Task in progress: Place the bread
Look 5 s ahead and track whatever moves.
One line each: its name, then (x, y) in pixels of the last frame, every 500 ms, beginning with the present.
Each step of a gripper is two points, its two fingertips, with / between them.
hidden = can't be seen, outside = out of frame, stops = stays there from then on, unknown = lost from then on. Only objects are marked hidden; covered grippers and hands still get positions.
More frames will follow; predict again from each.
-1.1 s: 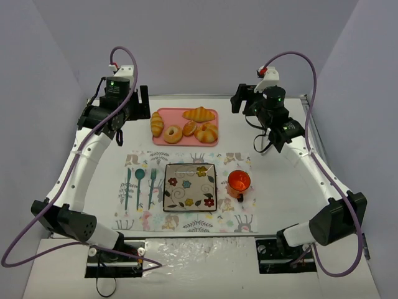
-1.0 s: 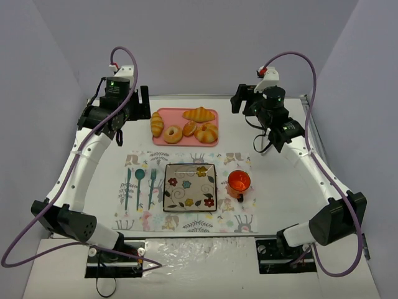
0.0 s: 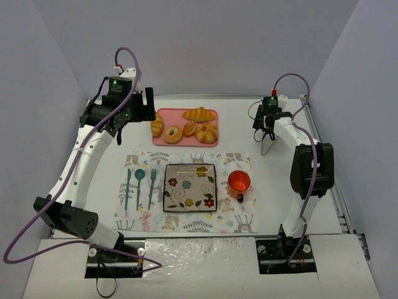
metal tongs: (268, 138) (268, 138) (267, 138) (263, 135) (244, 125) (226, 124) (209, 125) (198, 128) (197, 133) (199, 136) (198, 139)
right gripper: (255, 128)/(271, 132) (258, 133)/(272, 137) (260, 137)/(273, 141) (258, 137)/(269, 141) (240, 130)/(250, 130) (224, 130)/(233, 127) (209, 132)/(216, 126) (198, 135)/(204, 128) (197, 140)/(204, 134) (198, 143)/(205, 138) (199, 146)/(205, 141)

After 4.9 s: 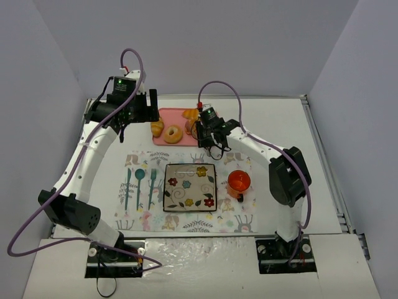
small oval bread roll: (192, 127) (184, 139) (177, 157) (179, 167) (182, 177) (183, 181) stops
metal tongs: (199, 136) (197, 148) (194, 165) (197, 173) (200, 181) (211, 168) (235, 129) (261, 133) (268, 137) stops
left gripper: (154, 89)/(143, 92) (155, 97)/(145, 99) (156, 103)/(145, 105) stops
right gripper: (199, 143)/(205, 138) (199, 156)/(204, 150) (198, 173)/(202, 166) (201, 181)/(204, 173) (203, 188)/(207, 179) (212, 175)/(218, 167) (233, 136)/(242, 131) (255, 135)/(267, 137) (259, 137)/(279, 143) (252, 130)/(270, 136) (245, 120)/(257, 123)

